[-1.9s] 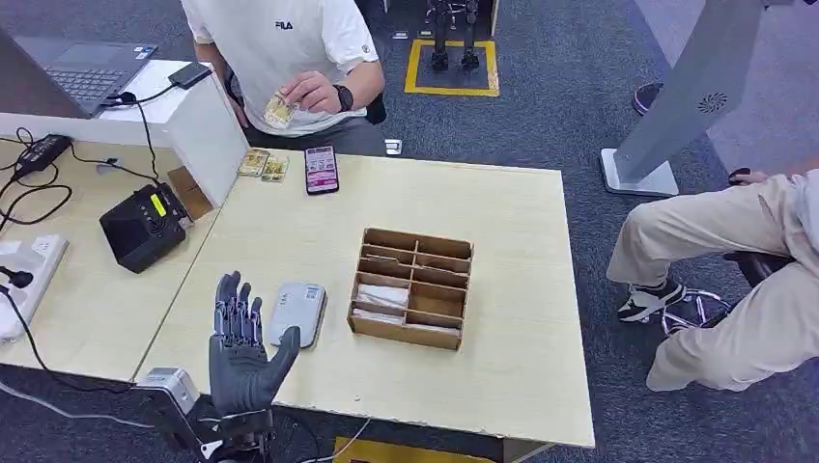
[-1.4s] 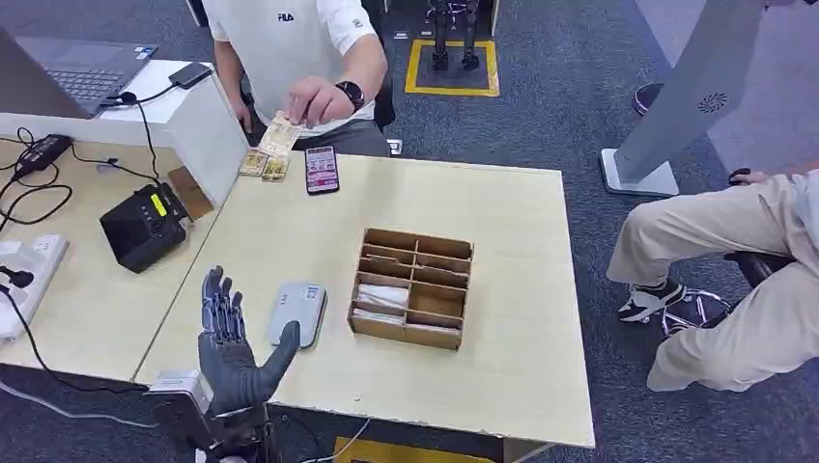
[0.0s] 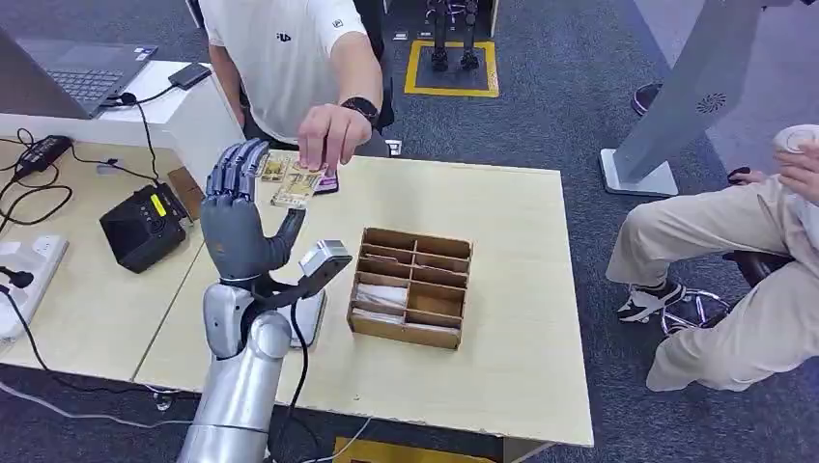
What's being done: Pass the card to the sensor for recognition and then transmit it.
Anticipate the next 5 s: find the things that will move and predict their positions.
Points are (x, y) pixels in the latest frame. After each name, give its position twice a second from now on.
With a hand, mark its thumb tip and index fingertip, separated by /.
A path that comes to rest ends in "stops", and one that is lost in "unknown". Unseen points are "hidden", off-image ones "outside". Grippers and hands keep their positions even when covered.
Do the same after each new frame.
gold trading card: (297, 185) (269, 175) (215, 181) (213, 214) (258, 259) (290, 292) (303, 304) (301, 312) (295, 318) (301, 320) (309, 319)
gold trading card: (253, 162) (253, 162) (255, 159) (272, 142) (299, 117) (328, 142) (362, 241) (373, 285) (378, 315) (378, 329) (377, 331)
gold trading card: (275, 166) (275, 166) (276, 163) (323, 198) (401, 259) (444, 304) (434, 325) (433, 329) stops
small white handheld object: (797, 139) (807, 162) hidden hidden hidden (797, 252) (792, 264) (779, 275) (763, 287) (756, 289) (759, 276)
robot hand: (298, 210)/(265, 143) (273, 189)/(265, 162) (229, 188)/(230, 177) (230, 220)/(232, 208) (270, 265)/(272, 253) (298, 296)/(300, 285) (306, 308)/(308, 298) (305, 316)/(307, 306) (301, 323)/(304, 313) (305, 324)/(307, 314) (312, 325)/(315, 314)
human hand (with watch) on the right: (303, 161)/(314, 169) (271, 140)/(270, 147) (270, 139)/(269, 150) (326, 182)/(327, 195) (407, 247)/(405, 259) (464, 268)/(460, 278) (486, 220)/(480, 230) (442, 213)/(440, 223) (382, 216)/(386, 227) (356, 216)/(358, 233) (326, 194)/(327, 211)
human hand on the left: (241, 120)/(241, 128) (252, 115)/(247, 129) (261, 128)/(256, 142) (276, 127)/(274, 138) (296, 107)/(296, 117) (320, 133)/(321, 143) (351, 225)/(350, 238) (347, 184)/(348, 197) (334, 109)/(338, 121) (285, 72)/(284, 87) (244, 77)/(246, 89)
seated bystander's hand: (800, 146)/(776, 156) (809, 171)/(790, 177) outside outside outside (808, 254)/(785, 259) (805, 265)/(780, 271) (792, 274)/(767, 282) (775, 283)/(752, 293) (769, 285)/(745, 295) (774, 269)/(748, 283)

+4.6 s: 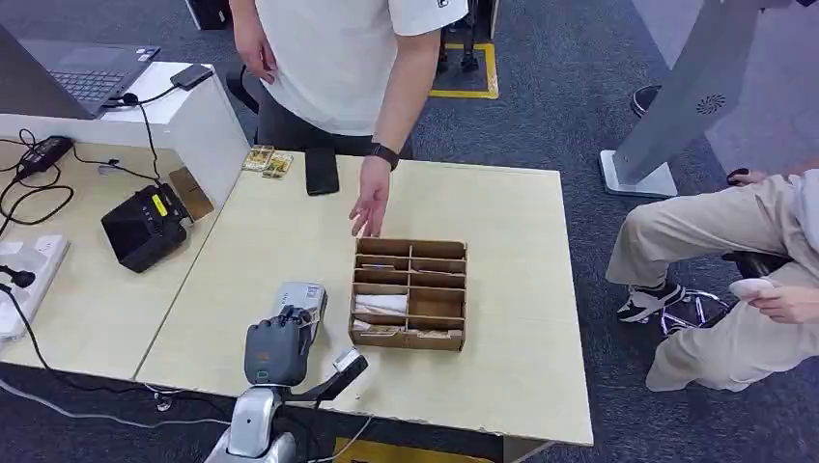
gold trading card: (302, 320) (311, 318) (315, 316) (305, 191) (297, 137) (283, 148) (270, 159) stops
black smartphone: (321, 170) (321, 170) (321, 170) (321, 170) hidden hidden (321, 170) (308, 150) hidden (228, 3) (214, 4)
small white handheld object: (755, 289) (760, 272) (806, 138) (763, 106) (779, 87) hidden hidden hidden hidden hidden hidden
robot hand: (306, 324)/(308, 313) (314, 325)/(316, 315) (317, 326)/(320, 315) (299, 198)/(292, 185) (305, 145)/(293, 130) (305, 182)/(257, 145) (306, 220)/(221, 159) (302, 292)/(209, 221) (349, 339)/(284, 243) (374, 353)/(346, 276) (383, 361)/(380, 291)
human hand (with watch) on the right: (352, 216)/(353, 234) (320, 188)/(320, 205) (314, 191)/(312, 206) (324, 183)/(329, 200) (315, 132)/(314, 141) (315, 146)/(324, 149) (316, 161)/(335, 157) (302, 138)/(315, 141) (250, 3)/(235, 10) (258, 7)/(250, 28) (295, 90)/(300, 123)
human hand on the left: (274, 66)/(271, 82) (237, 79)/(239, 91) (230, 86)/(232, 97) outside outside outside outside (171, 55)/(165, 61) (238, 3)/(244, 13) (231, 3)/(245, 15) (228, 3)/(241, 12)
seated bystander's hand: (768, 285)/(743, 295) (776, 265)/(749, 280) (806, 143)/(790, 153) (786, 109)/(746, 113) (802, 92)/(760, 90) outside outside outside outside outside outside

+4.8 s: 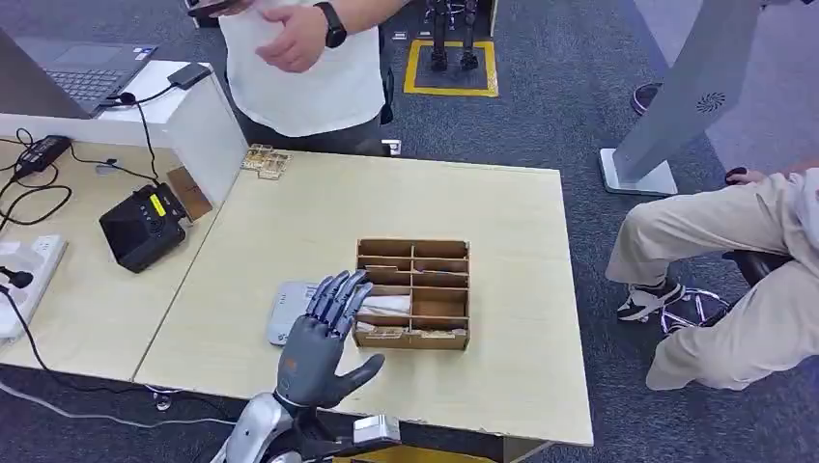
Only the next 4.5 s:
gold trading card: (383, 333) (383, 333) (384, 333) (385, 333) (387, 336) (392, 339) (375, 306) (327, 228) (317, 178) (270, 154)
small white handheld object: hidden (810, 200) (798, 202) (785, 204) (780, 202) (790, 192) (796, 170) (778, 128) (792, 111) hidden
robot hand: (381, 358)/(371, 285) (385, 365)/(394, 299) (384, 356)/(392, 311) (383, 348)/(390, 322) (385, 345)/(392, 332) (392, 349)/(399, 337) (377, 316)/(379, 304) (326, 237)/(319, 223) (314, 186)/(296, 158) (316, 191)/(249, 144)
human hand (with watch) on the right: (261, 13)/(257, 52) (346, 205)/(363, 229) (349, 210)/(367, 236) (352, 215)/(370, 243) (357, 217)/(380, 244) (368, 212)/(394, 236) (367, 210)/(380, 225) (334, 211)/(336, 208) (327, 188)/(324, 180) (265, 156)/(263, 150)
human hand on the left: (228, 3)/(241, 12) outside outside outside (215, 2)/(208, 7) (216, 3)/(210, 9) (216, 2)/(211, 9) (215, 1)/(209, 5) outside outside
seated bystander's hand: outside (813, 194)/(793, 200) (803, 198)/(780, 204) (793, 202)/(767, 209) (790, 200)/(761, 206) (800, 192)/(773, 195) (805, 171)/(778, 175) (797, 121)/(758, 130) (807, 113)/(769, 114) outside

